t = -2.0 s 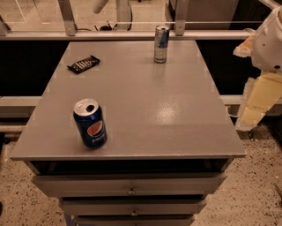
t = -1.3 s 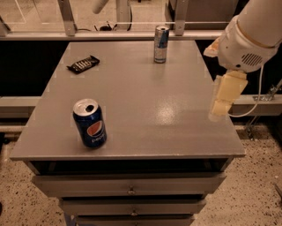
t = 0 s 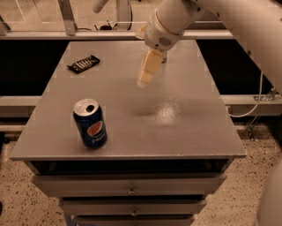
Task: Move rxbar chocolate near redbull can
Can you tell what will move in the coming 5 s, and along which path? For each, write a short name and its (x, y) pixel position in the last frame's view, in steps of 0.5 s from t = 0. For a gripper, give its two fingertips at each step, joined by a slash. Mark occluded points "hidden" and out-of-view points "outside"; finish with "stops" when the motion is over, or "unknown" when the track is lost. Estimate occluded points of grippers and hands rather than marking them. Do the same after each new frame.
black rxbar chocolate bar: (84, 64) (84, 64) (84, 64) (84, 64) (84, 64) (84, 64) (84, 64) (84, 62) (86, 60) (102, 61) (120, 69)
robot gripper: (141, 85)/(137, 35) (120, 77)/(121, 35) (100, 68)/(106, 32) (89, 67)/(101, 35) (87, 70)/(100, 41) (86, 72)/(98, 47) (89, 68)/(96, 54) (94, 60)/(97, 54) (97, 51)/(97, 49) (109, 48)/(110, 46) (127, 56)/(128, 53)

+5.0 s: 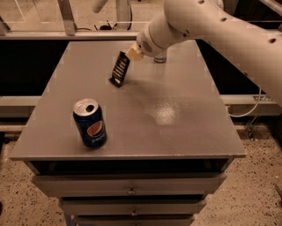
black rxbar chocolate bar: (120, 69) (137, 77) (148, 79) (156, 76) (164, 72) (170, 68) (173, 66) (172, 63) (171, 61) (170, 61) (169, 63)
robot gripper: (127, 56)/(128, 53) (147, 67)/(148, 64) (161, 71)/(162, 68) (168, 69)/(169, 66) (175, 64)/(175, 61) (180, 59)/(181, 56) (182, 55)/(182, 53) (179, 52)/(179, 49) (176, 50)/(177, 47) (175, 50)/(176, 46) (170, 55)/(180, 43)

